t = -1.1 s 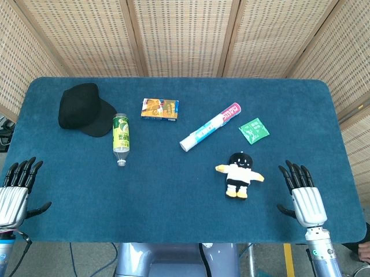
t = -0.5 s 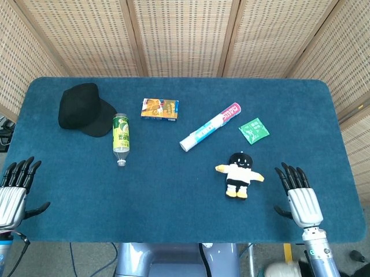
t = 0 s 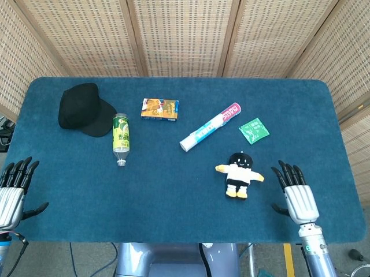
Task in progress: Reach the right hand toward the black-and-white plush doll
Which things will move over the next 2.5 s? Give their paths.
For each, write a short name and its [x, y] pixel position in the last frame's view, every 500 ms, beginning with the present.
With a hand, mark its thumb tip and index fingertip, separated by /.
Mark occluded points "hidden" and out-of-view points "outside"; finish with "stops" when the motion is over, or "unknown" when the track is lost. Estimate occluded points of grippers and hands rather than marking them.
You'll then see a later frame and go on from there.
right hand: [272, 204]/[272, 167] [262, 194]/[264, 170] [260, 188]/[261, 169] [261, 183]/[261, 172] [260, 180]/[261, 172] [257, 179]/[258, 173]

